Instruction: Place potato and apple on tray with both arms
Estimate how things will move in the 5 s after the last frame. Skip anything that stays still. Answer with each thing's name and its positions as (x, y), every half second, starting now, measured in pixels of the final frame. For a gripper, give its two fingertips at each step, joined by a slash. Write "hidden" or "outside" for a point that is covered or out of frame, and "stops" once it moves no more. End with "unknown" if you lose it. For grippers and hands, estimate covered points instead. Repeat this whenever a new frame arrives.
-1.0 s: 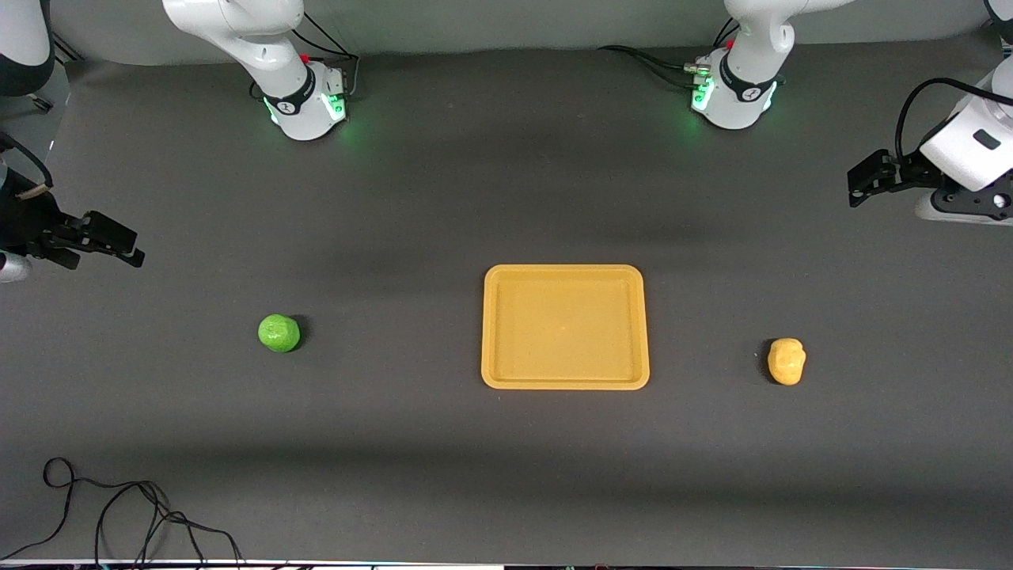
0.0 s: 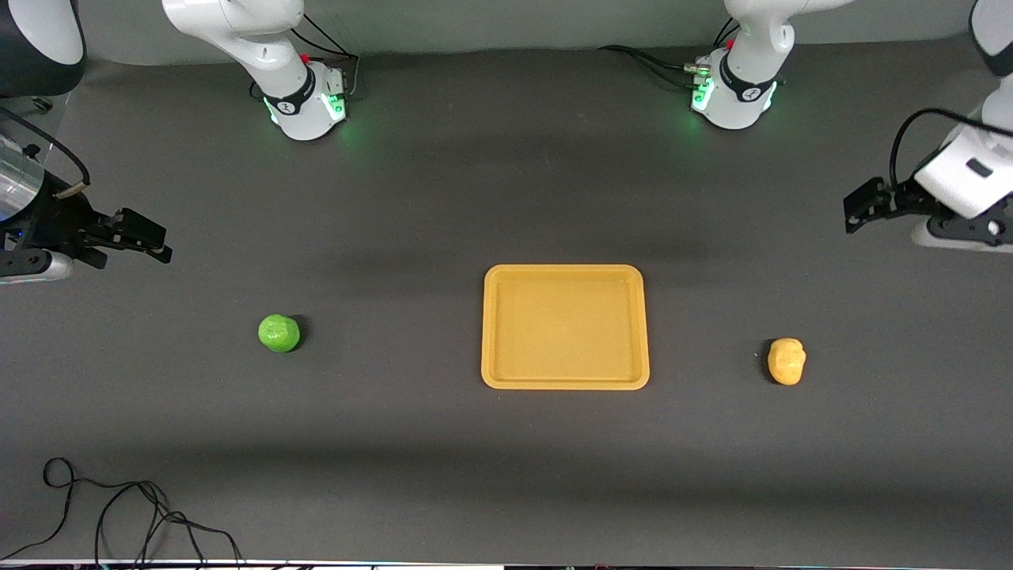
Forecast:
green apple: (279, 332) (279, 332) (279, 332) (279, 332) (279, 332) (279, 332) (279, 332) (277, 333) (272, 334) (306, 333) (386, 332)
yellow potato: (787, 361) (787, 361) (787, 361) (787, 361) (791, 361) (800, 356) (776, 331) hidden hidden (626, 322) (622, 320)
robot's left gripper: (851, 229)/(918, 234) (810, 310)/(865, 316) (785, 347)/(835, 355) (775, 359)/(822, 367) (773, 361)/(812, 368) (784, 358)/(815, 362) (727, 322)/(763, 322) (631, 318)/(662, 316) (608, 323)/(637, 321) (599, 319)/(628, 317) (598, 322)/(635, 319)
robot's right gripper: (107, 263)/(167, 258) (85, 266)/(146, 263) (84, 266)/(142, 262) (91, 266)/(151, 262) (177, 297)/(230, 290) (222, 315)/(270, 309) (244, 328)/(285, 324) (248, 330)/(286, 329) (252, 334)/(283, 334) (282, 331)/(315, 329) (362, 335)/(397, 332)

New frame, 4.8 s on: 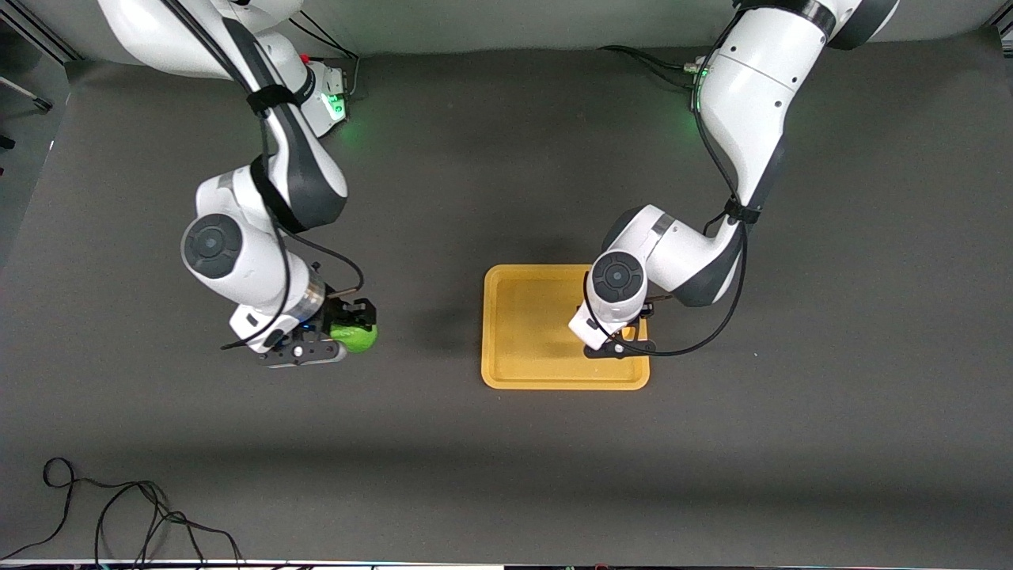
green apple: (355, 332) (429, 332) (489, 325) (540, 318) stops
robot's left gripper: (599, 320)/(628, 318) (610, 320)/(656, 317) (737, 307)/(796, 314) (841, 269)/(907, 277) (857, 238)/(928, 246) (862, 225)/(933, 234) (845, 233)/(911, 243) (869, 228)/(938, 235) (860, 230)/(927, 238) (857, 226)/(923, 233) (853, 226)/(919, 234)
robot's right gripper: (332, 330)/(367, 326) (408, 333)/(442, 331) (499, 332)/(533, 331) (529, 323)/(560, 323) (517, 318)/(547, 318) (509, 318)/(552, 321) (396, 320)/(446, 330) (180, 293)/(236, 294) (95, 289)/(152, 286) (88, 276)/(146, 273) (90, 266)/(147, 264)

